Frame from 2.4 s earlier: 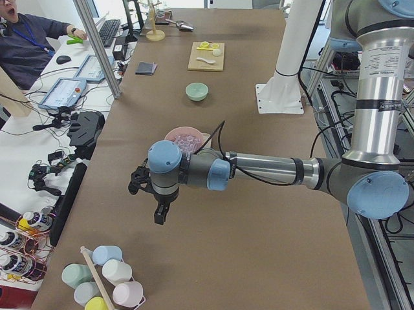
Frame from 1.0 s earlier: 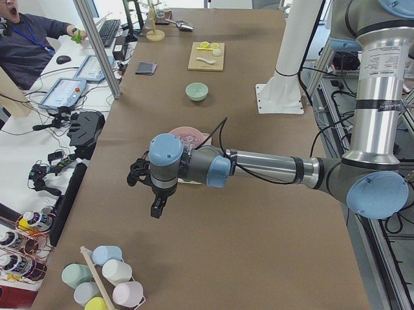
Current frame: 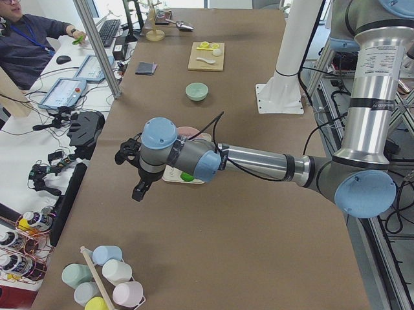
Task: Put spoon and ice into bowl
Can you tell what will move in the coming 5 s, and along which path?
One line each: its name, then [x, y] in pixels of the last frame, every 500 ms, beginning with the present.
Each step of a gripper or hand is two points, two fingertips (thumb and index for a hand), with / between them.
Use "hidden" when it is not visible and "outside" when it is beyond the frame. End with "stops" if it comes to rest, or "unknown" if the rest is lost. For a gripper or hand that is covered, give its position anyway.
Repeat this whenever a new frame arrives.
robot's left gripper: [140, 197]/[154, 178] [134, 192]/[150, 174] [131, 196]/[147, 178] [133, 189]/[149, 172] [147, 163]/[159, 147] [161, 145]/[171, 130] [176, 144]/[185, 130] [183, 148]/[190, 134] [186, 150]/[192, 137] [189, 152]/[195, 139] [190, 153]/[196, 141]
robot's right gripper: outside outside outside [193, 7]/[190, 3] [191, 23]/[189, 19] [193, 33]/[193, 29] [195, 38]/[196, 32] [196, 42]/[197, 36] stops

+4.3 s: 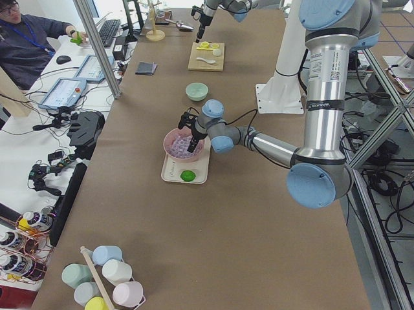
clear ice cube: [190, 153] [190, 153] [190, 153] [190, 153] [190, 153] [190, 152] [191, 148] [191, 137] [188, 116] [186, 97] [191, 95]
robot's left gripper: [189, 151]/[195, 138] [190, 153]/[195, 140] [189, 154]/[195, 142] [189, 154]/[195, 142] [189, 154]/[195, 143] [190, 152]/[193, 145] [189, 150]/[193, 144] [190, 140]/[194, 133] [183, 113]/[185, 106] [185, 96]/[187, 89] [196, 92]/[197, 86]

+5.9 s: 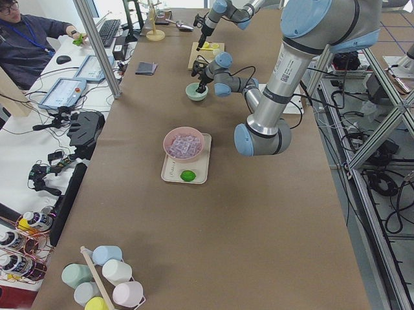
robot's left gripper: [197, 91]/[198, 81] [192, 90]/[196, 77] [169, 107]/[178, 96] [162, 115]/[172, 103] [162, 115]/[172, 104] [162, 115]/[172, 104] [162, 116]/[172, 105] [162, 118]/[172, 106] [162, 119]/[172, 107] [162, 122]/[171, 110] [162, 123]/[171, 111]
robot's right gripper: [197, 50]/[199, 43] [197, 51]/[199, 44] [196, 54]/[199, 48] [199, 59]/[201, 54] [201, 61]/[203, 57] [202, 61]/[203, 59] [200, 62]/[201, 61] [194, 65]/[195, 63] [185, 72]/[187, 71] [182, 78]/[184, 77] [185, 81]/[186, 80]

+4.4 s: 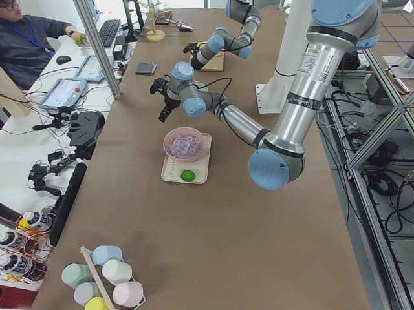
green plastic tool: [80, 41] [80, 41] [79, 41] [79, 41] [79, 41] [79, 41] [79, 42] [79, 42] [79, 43] [74, 42] [67, 41]
hand on the right: [79, 38]/[85, 42] [79, 39]/[86, 42] [79, 38]/[86, 42] [79, 38]/[85, 42] [79, 38]/[85, 42] [79, 38]/[85, 42] [79, 39]/[85, 43] [79, 39]/[86, 43] [79, 39]/[86, 43] [76, 38]/[81, 43] [70, 37]/[73, 43]
robot's left gripper: [162, 121]/[171, 110] [162, 123]/[171, 111] [162, 123]/[171, 111] [160, 126]/[169, 113] [142, 143]/[154, 130] [157, 189]/[168, 171] [172, 218]/[179, 197] [175, 217]/[181, 194] [175, 214]/[182, 192] [178, 222]/[185, 200] [178, 222]/[184, 200]
robot's right gripper: [183, 77]/[184, 76] [184, 80]/[185, 79] [187, 84]/[191, 81] [188, 79]/[193, 71] [186, 54]/[187, 45] [187, 31]/[186, 23] [196, 21]/[195, 13] [200, 13]/[198, 6] [208, 8]/[206, 3] [211, 6]/[210, 1] [211, 6]/[209, 1]

